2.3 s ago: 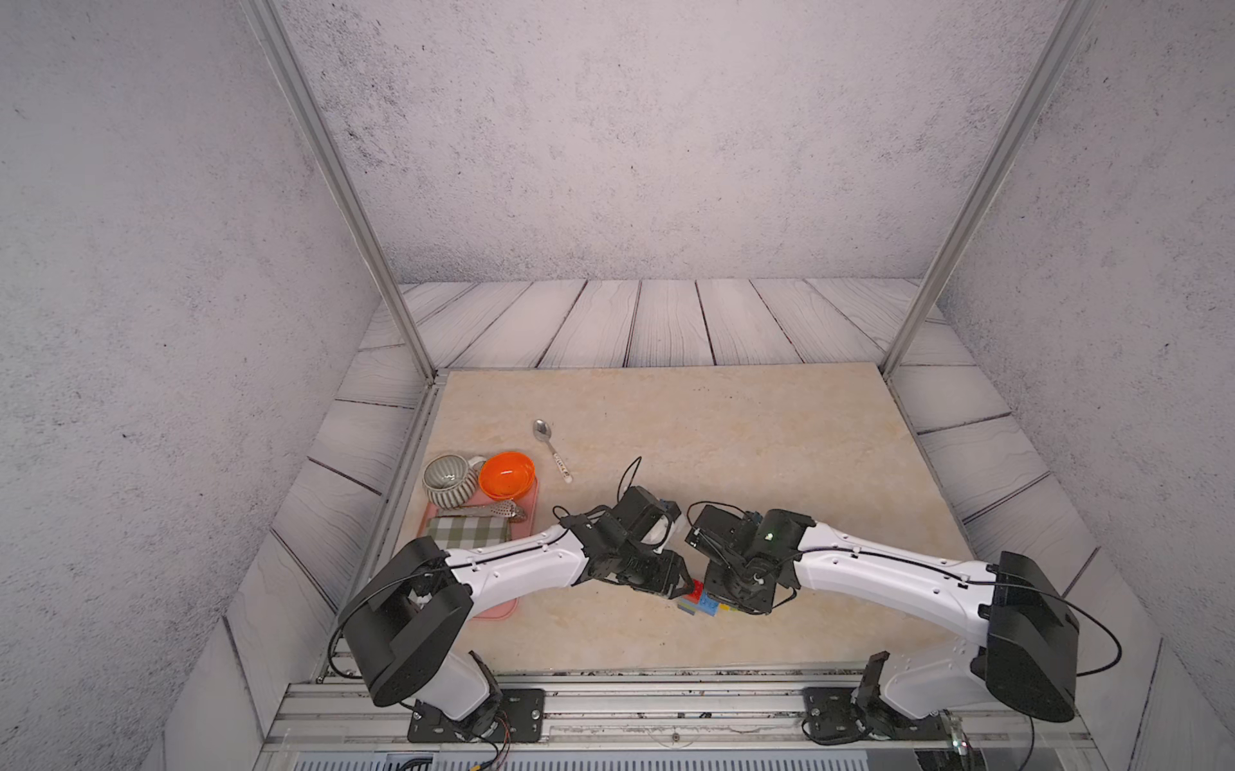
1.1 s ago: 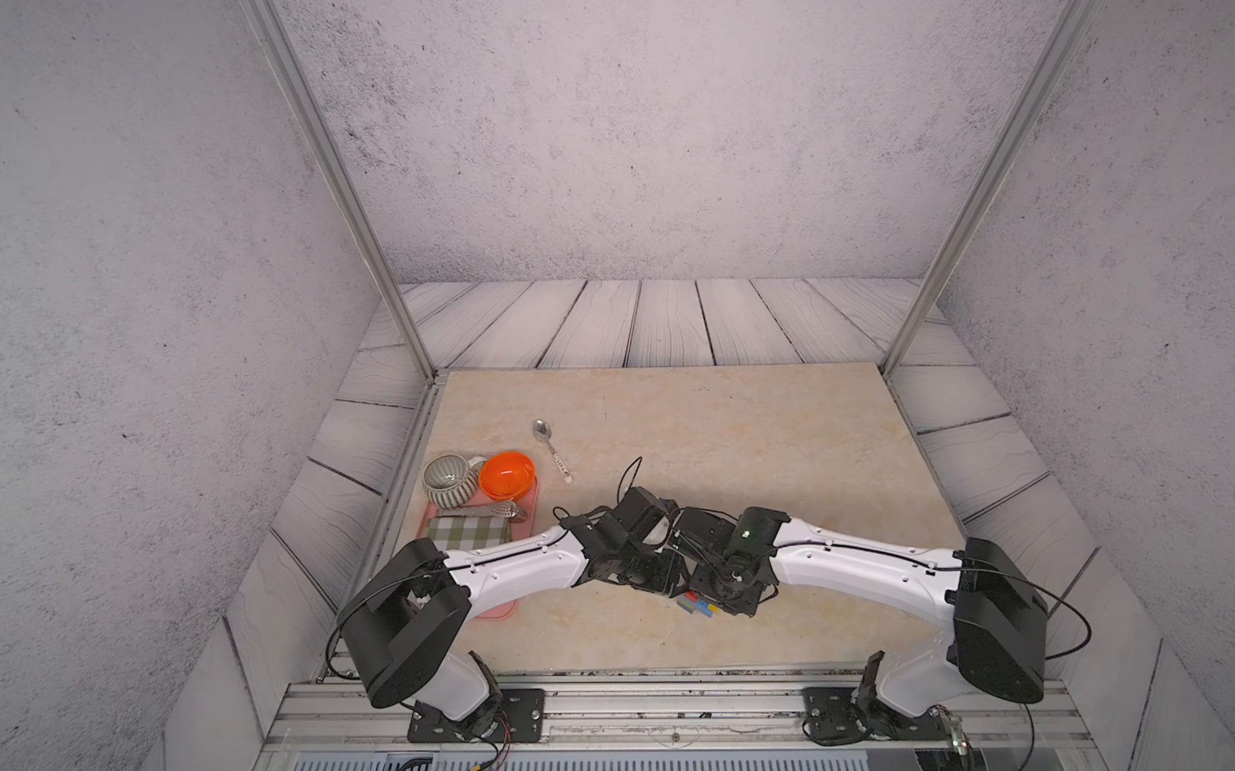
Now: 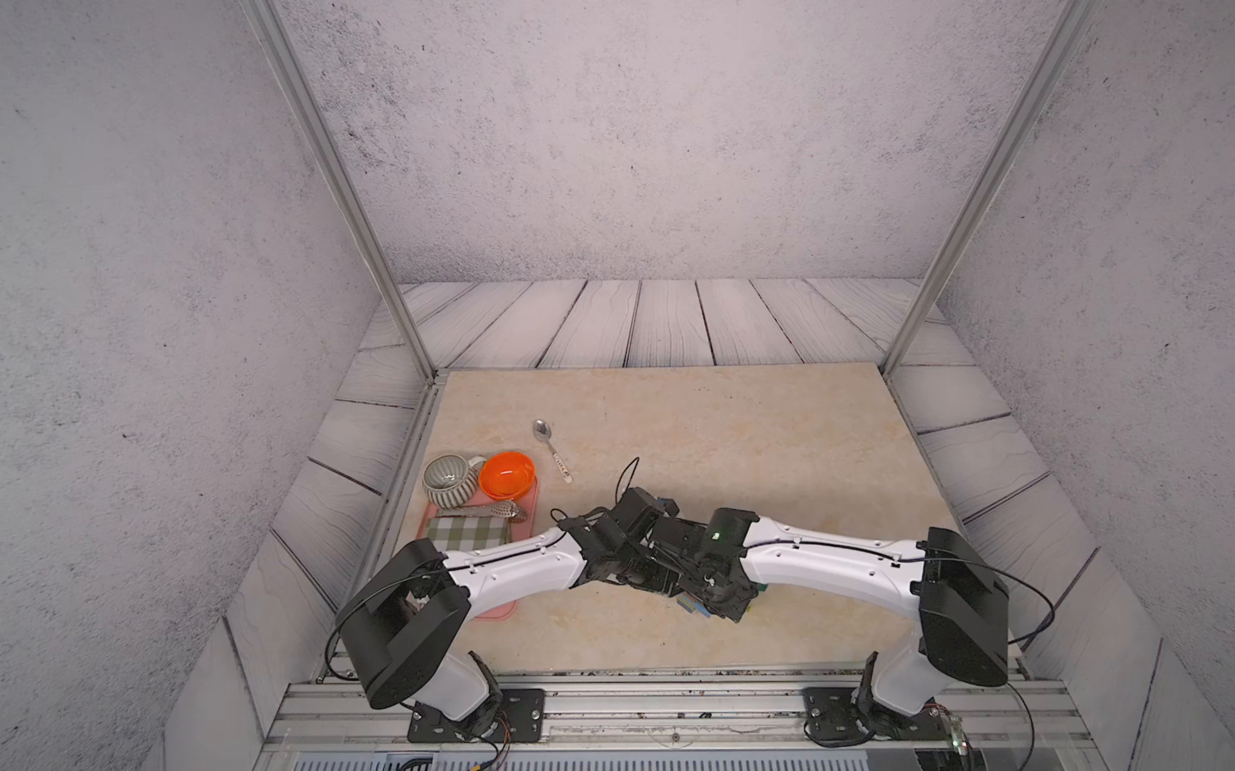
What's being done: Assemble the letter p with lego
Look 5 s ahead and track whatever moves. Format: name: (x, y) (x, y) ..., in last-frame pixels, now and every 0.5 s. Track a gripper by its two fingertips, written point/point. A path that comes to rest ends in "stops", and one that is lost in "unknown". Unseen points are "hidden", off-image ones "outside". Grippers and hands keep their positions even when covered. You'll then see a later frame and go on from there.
robot's right gripper: (712, 596)/(721, 602) (712, 595)/(720, 601) (712, 595)/(721, 602) (713, 594)/(722, 601) (711, 597)/(719, 604) (709, 601)/(717, 608) (709, 601)/(718, 608) (711, 596)/(719, 604) (710, 593)/(718, 601) (713, 559)/(738, 580) (719, 508)/(763, 517)

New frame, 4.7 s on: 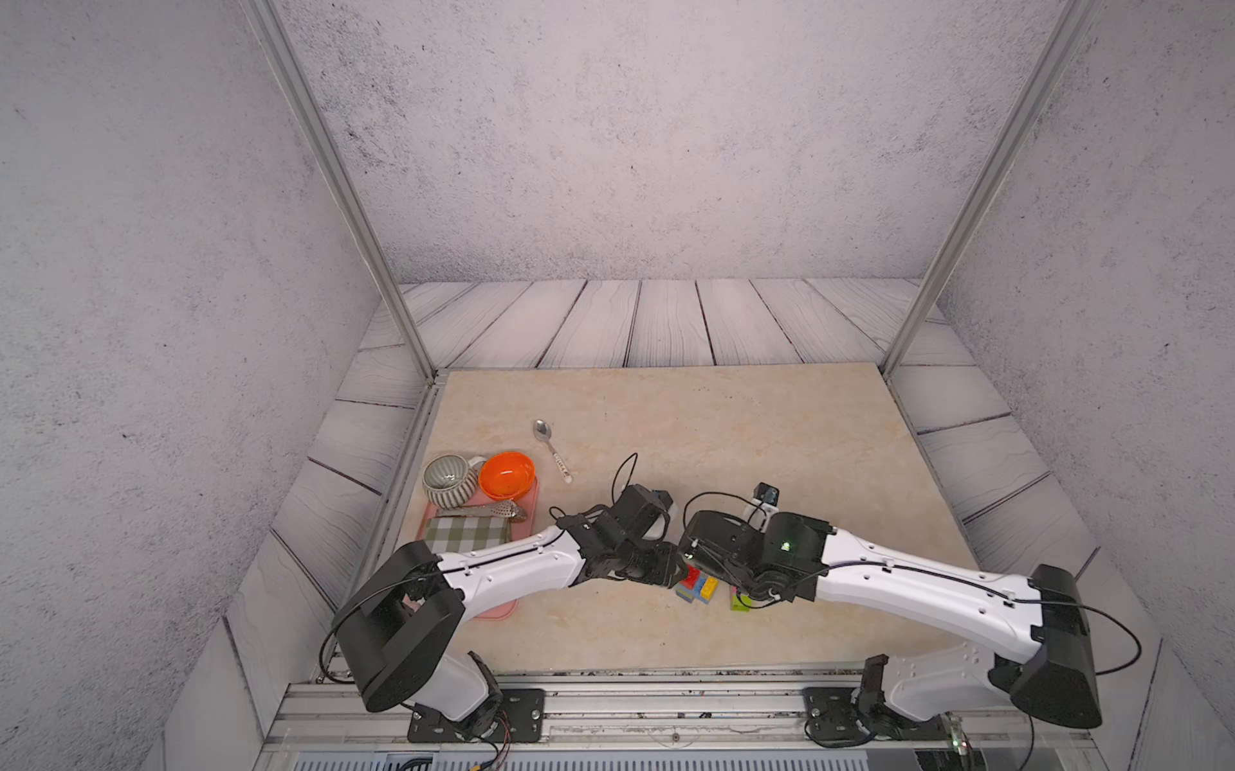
blue, green, red and yellow lego assembly: (697, 584) (699, 582) (701, 581) (697, 582) (701, 592) (710, 602) (712, 605) (713, 605) (714, 605) (714, 603) (714, 591)
robot's left gripper: (668, 571)/(684, 575) (657, 571)/(679, 574) (667, 571)/(691, 575) (662, 572)/(693, 576) (654, 569)/(690, 575) (644, 566)/(681, 573) (599, 535)/(640, 536) (670, 576)/(712, 596) (689, 586)/(729, 611) (697, 591)/(725, 607) (697, 580)/(719, 588)
robot's right gripper: (710, 544)/(751, 563) (699, 503)/(741, 504) (696, 497)/(735, 499) (675, 506)/(711, 506) (674, 506)/(710, 506) (678, 508)/(714, 507) (710, 559)/(731, 549) (748, 549)/(777, 549) stops

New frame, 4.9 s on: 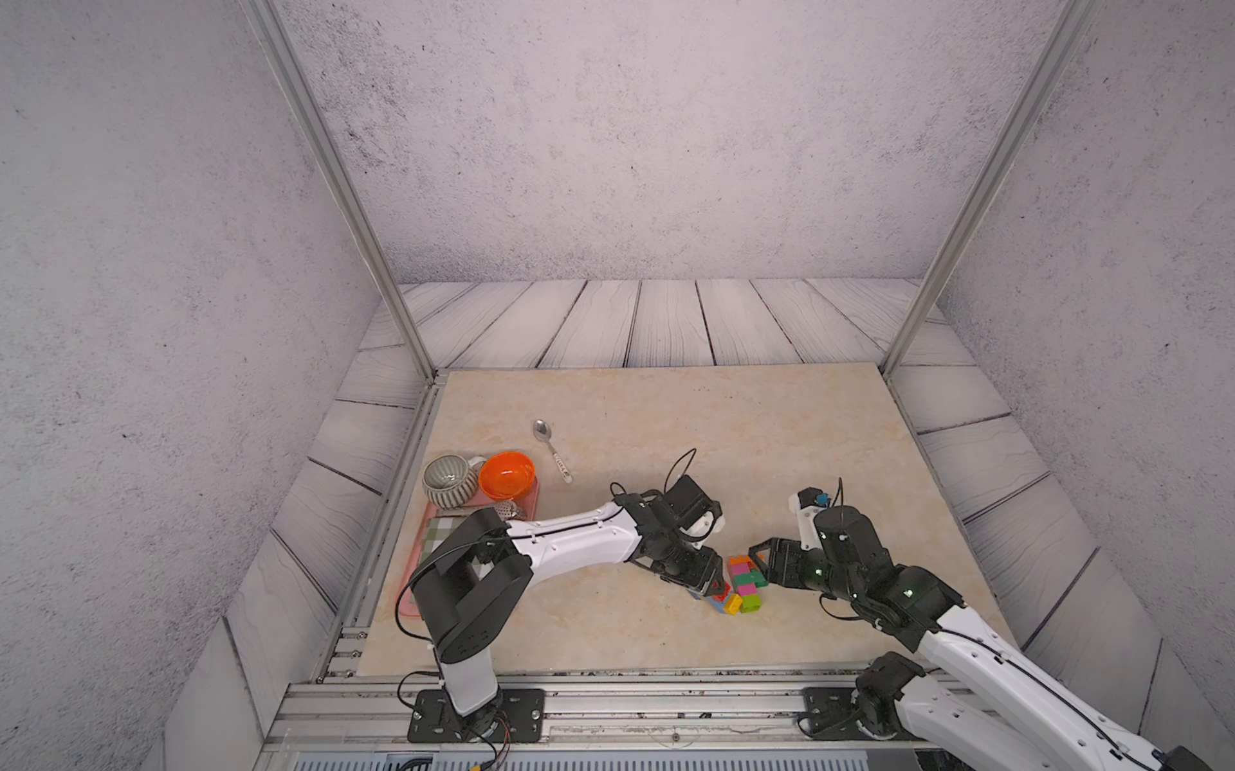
blue, green, red and yellow lego assembly: (716, 594) (706, 582) (693, 574) (688, 571) stops
orange lego brick: hidden hidden (637, 520) (637, 520) (637, 520) (637, 520) (637, 520) (637, 520) hidden (653, 510) (682, 476)
robot's left gripper: (699, 582)/(721, 591) (686, 574)/(707, 576) (671, 568)/(689, 567) (660, 564)/(679, 562) (649, 565)/(675, 563) (637, 558)/(670, 557) (603, 503)/(647, 511) (619, 519)/(655, 530) (630, 522)/(657, 533) (645, 518)/(660, 522) (686, 473)/(694, 467)
robot's right gripper: (751, 551)/(778, 555) (749, 553)/(776, 558) (746, 553)/(773, 557) (744, 553)/(770, 557) (742, 554)/(768, 558) (739, 553)/(766, 557) (735, 548)/(763, 551) (734, 548)/(763, 550) (734, 546)/(763, 549) (727, 546)/(768, 549) (717, 504)/(732, 508)

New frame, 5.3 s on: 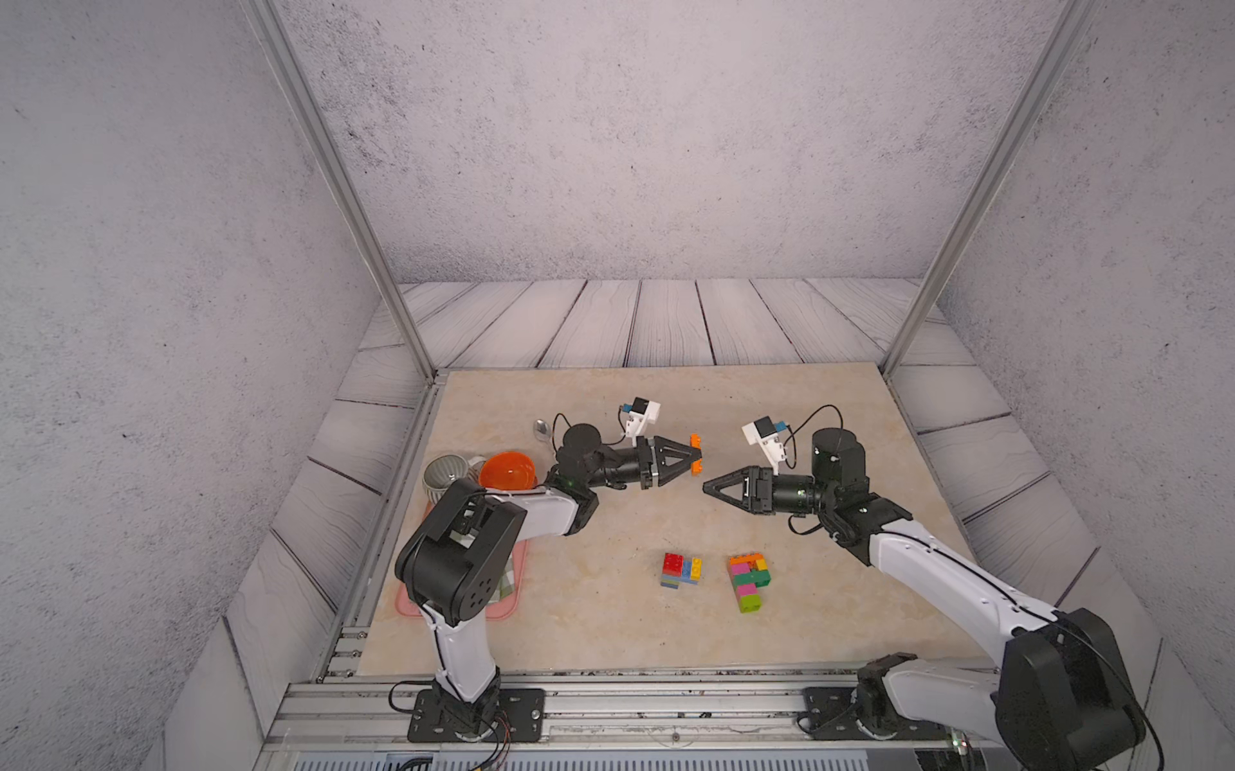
orange lego brick: (697, 455) (704, 462) (712, 469) (715, 473) (715, 476) (718, 478) (724, 491) (725, 503) (724, 515) stops
robot's left gripper: (699, 458)/(701, 452) (707, 467)/(707, 461) (715, 471)/(715, 467) (716, 477)/(717, 474) (722, 480)/(724, 478) (722, 481)/(723, 478) (667, 479)/(691, 471) (616, 501)/(654, 498) (592, 514)/(635, 511) (564, 527)/(609, 528) (565, 523)/(610, 524)
robot's right gripper: (705, 487)/(712, 490) (702, 472)/(705, 476) (704, 475)/(706, 479) (711, 498)/(715, 502) (712, 500)/(714, 504) (713, 500)/(714, 503) (714, 516)/(722, 518) (725, 514)/(739, 514) (722, 530)/(744, 521) (710, 506)/(744, 492) (706, 507)/(731, 496)

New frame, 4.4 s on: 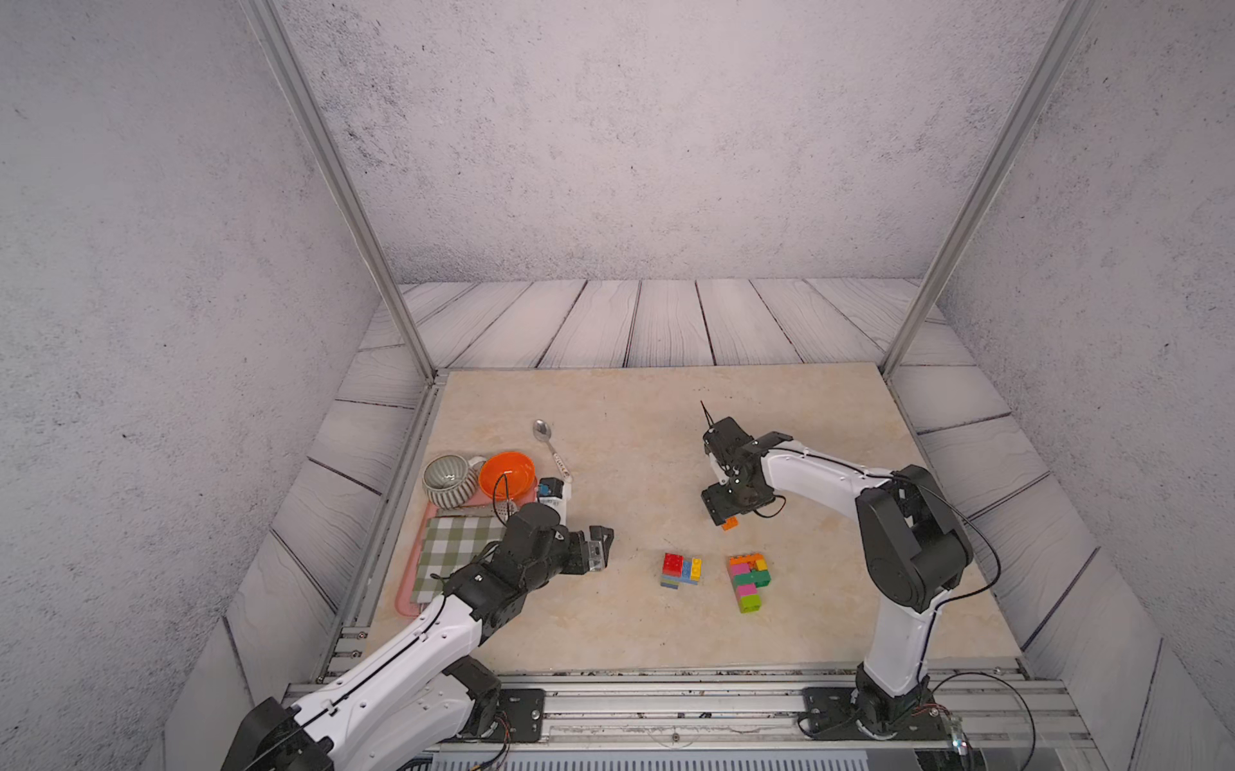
orange lego brick: (724, 517) (724, 517) (724, 517) (723, 511) (718, 503) (706, 557) (681, 563) stops
robot's left gripper: (566, 532)/(611, 533) (564, 523)/(610, 524) (567, 523)/(612, 525) (569, 524)/(614, 526) (572, 530)/(616, 530) (570, 530)/(612, 526) (559, 529)/(601, 521) (545, 532)/(587, 519) stops
robot's right gripper: (715, 515)/(748, 501) (706, 507)/(733, 496) (708, 509)/(728, 501) (711, 508)/(724, 502) (702, 491)/(714, 482) (692, 564)/(695, 547) (673, 564)/(674, 547) (669, 568)/(672, 551) stops

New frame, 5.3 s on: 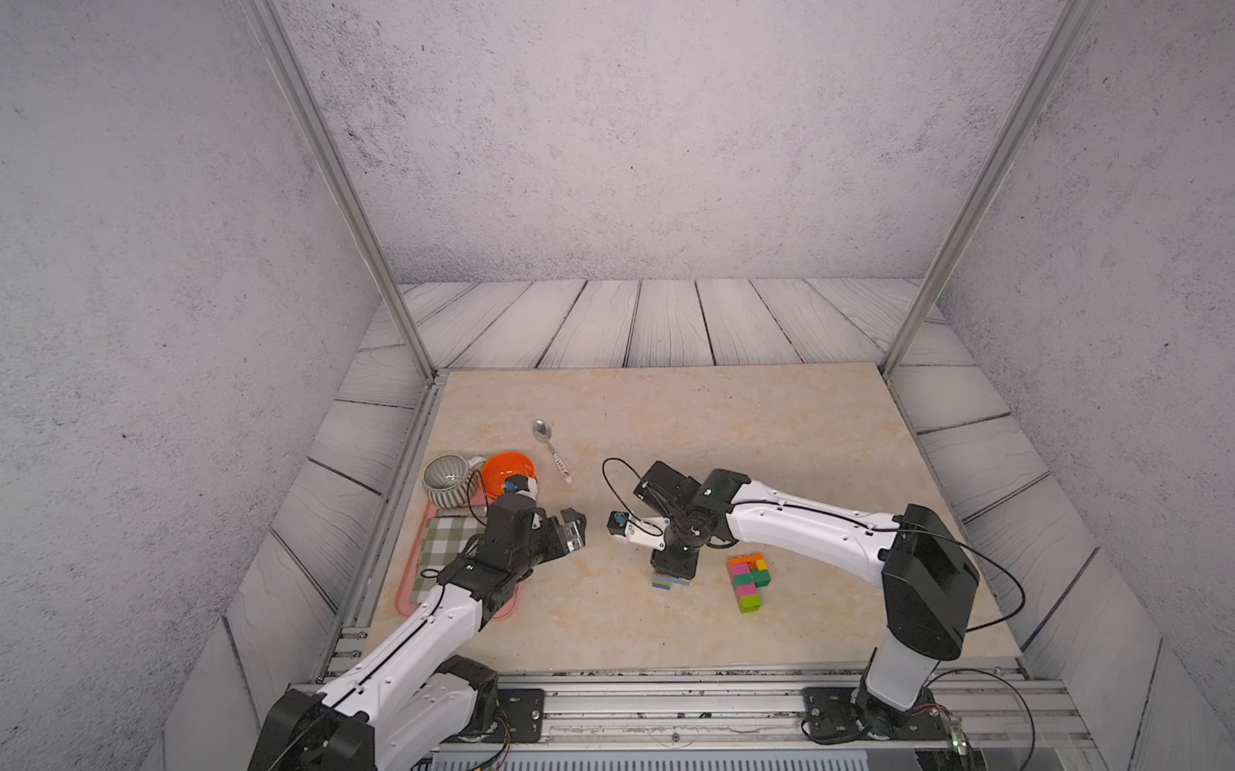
robot's left gripper: (541, 533)/(583, 519) (541, 533)/(583, 518) (537, 533)/(580, 519) (523, 535)/(566, 518) (513, 533)/(555, 515) (513, 534)/(556, 516) (513, 534)/(556, 516) (514, 534)/(556, 516) (513, 532)/(557, 516) (490, 525)/(540, 514) (451, 511)/(505, 498)
robot's right gripper: (659, 572)/(663, 556) (659, 571)/(662, 555) (663, 587)/(669, 557) (661, 586)/(664, 569) (650, 568)/(655, 560) (646, 579)/(650, 577) (646, 577)/(652, 573) (651, 569)/(662, 558) (655, 543)/(675, 514) (720, 508)/(757, 473) (805, 495)/(858, 490)

